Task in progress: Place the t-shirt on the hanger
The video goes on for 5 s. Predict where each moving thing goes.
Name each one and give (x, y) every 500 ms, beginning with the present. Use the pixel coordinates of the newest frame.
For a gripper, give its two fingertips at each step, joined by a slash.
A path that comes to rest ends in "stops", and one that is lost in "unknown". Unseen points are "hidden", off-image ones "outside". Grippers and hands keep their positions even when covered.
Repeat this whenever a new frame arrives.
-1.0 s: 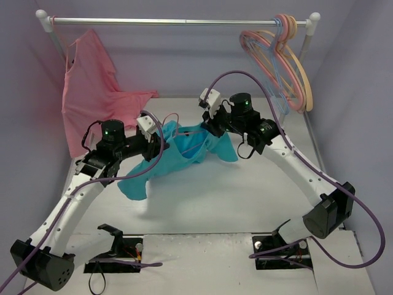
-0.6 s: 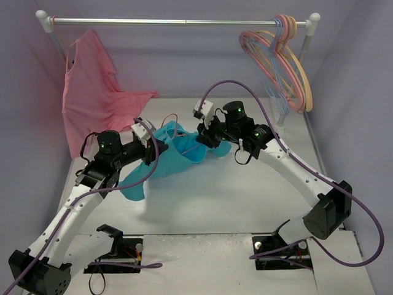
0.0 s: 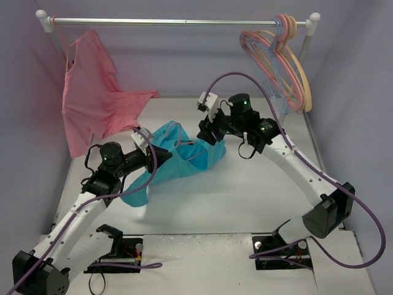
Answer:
teal t-shirt: (173, 160) (173, 160) (172, 159) (174, 158) (173, 157) (176, 153) (190, 131) (193, 83) (190, 94) (187, 105) (186, 111)
thin pink hanger: (183, 149) (183, 149) (183, 150) (185, 149) (185, 148) (187, 141) (192, 103) (198, 37) (198, 47) (197, 56) (197, 63)
robot's left gripper: (170, 151)/(171, 153) (171, 152)/(172, 154) (173, 151)/(174, 153) (175, 150)/(176, 152) (177, 147)/(179, 149) (172, 141)/(173, 143) (131, 111)/(147, 117) (92, 89)/(116, 89) (100, 115)/(123, 114) (102, 125)/(124, 124) (106, 130)/(128, 129)
robot's right gripper: (198, 136)/(203, 126) (213, 140)/(216, 129) (215, 151)/(219, 138) (209, 142)/(213, 128) (203, 147)/(204, 138) (203, 145)/(203, 142) (217, 111)/(218, 108) (233, 26)/(237, 22) (211, 67)/(214, 64) (216, 63)/(218, 60) (214, 73)/(217, 71)

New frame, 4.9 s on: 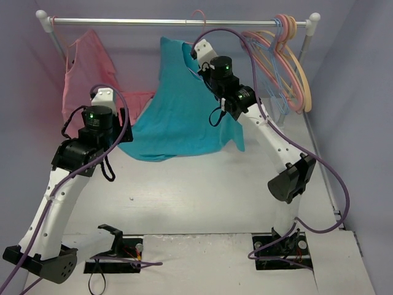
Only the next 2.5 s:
robot's left gripper: (106, 130)/(127, 128) (106, 132)/(128, 131) (99, 139)/(121, 136) (81, 162)/(104, 159) (84, 168)/(107, 167) (87, 168)/(110, 165)
robot's right gripper: (215, 71)/(218, 69) (197, 88)/(217, 75) (248, 100)/(282, 89) (268, 150)/(298, 143) (268, 153)/(298, 149) (269, 152)/(299, 147)

